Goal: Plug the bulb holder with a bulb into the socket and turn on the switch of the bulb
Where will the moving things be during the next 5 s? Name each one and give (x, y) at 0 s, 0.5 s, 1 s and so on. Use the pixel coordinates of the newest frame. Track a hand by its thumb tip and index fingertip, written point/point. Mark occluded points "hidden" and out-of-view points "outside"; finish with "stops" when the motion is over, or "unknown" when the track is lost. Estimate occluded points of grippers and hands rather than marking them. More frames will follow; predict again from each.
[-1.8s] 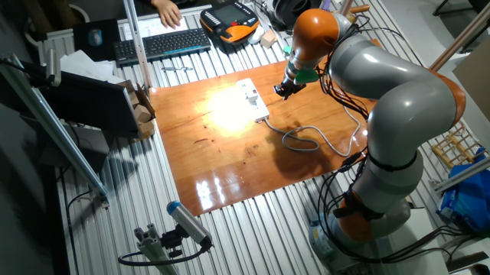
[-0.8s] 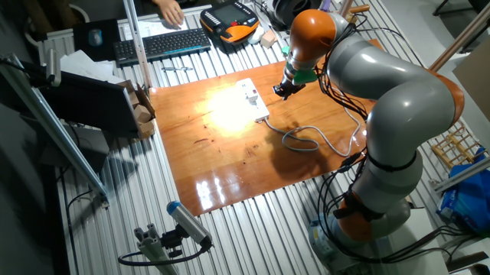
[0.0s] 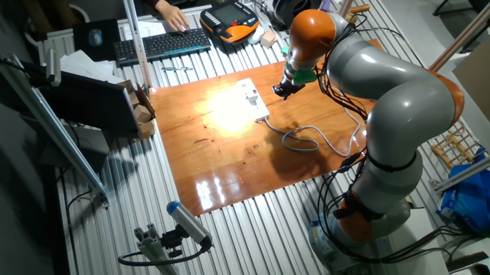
human hand: (188, 24)/(188, 29) (194, 29)/(194, 36) stops

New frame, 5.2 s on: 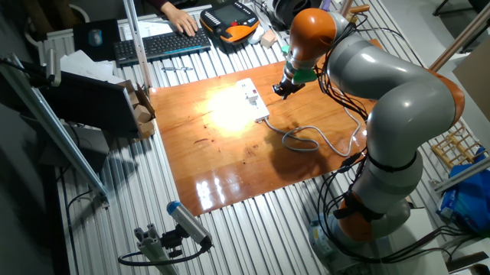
human hand: (197, 29)/(194, 35) (185, 30)/(182, 36) (172, 32)/(169, 37) (172, 36)/(167, 43) (175, 39)/(171, 46) (185, 32)/(184, 38) (201, 27)/(200, 34) (196, 22)/(195, 30) (192, 23)/(190, 29) (187, 24)/(184, 29) (183, 24)/(179, 28)

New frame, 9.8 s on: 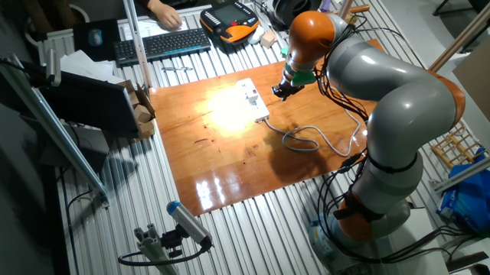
human hand: (181, 22)/(177, 27) (179, 31)/(176, 37) (193, 34)/(188, 39) (194, 34)/(188, 39) (194, 34)/(189, 39) (194, 34)/(189, 39) (194, 32)/(191, 38) stops

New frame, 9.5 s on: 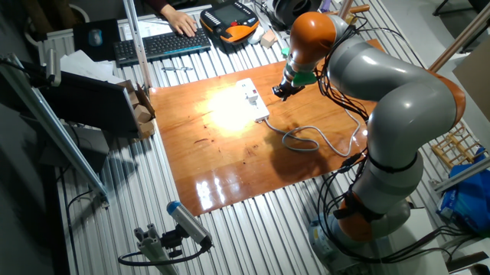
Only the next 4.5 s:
human hand: (196, 30)/(194, 36) (195, 30)/(194, 36) (195, 30)/(193, 37) (194, 31)/(193, 37) (194, 31)/(193, 37) (194, 30)/(193, 36) (193, 29)/(192, 35) (162, 25)/(155, 32) (114, 24)/(101, 31) (107, 33)/(99, 38)

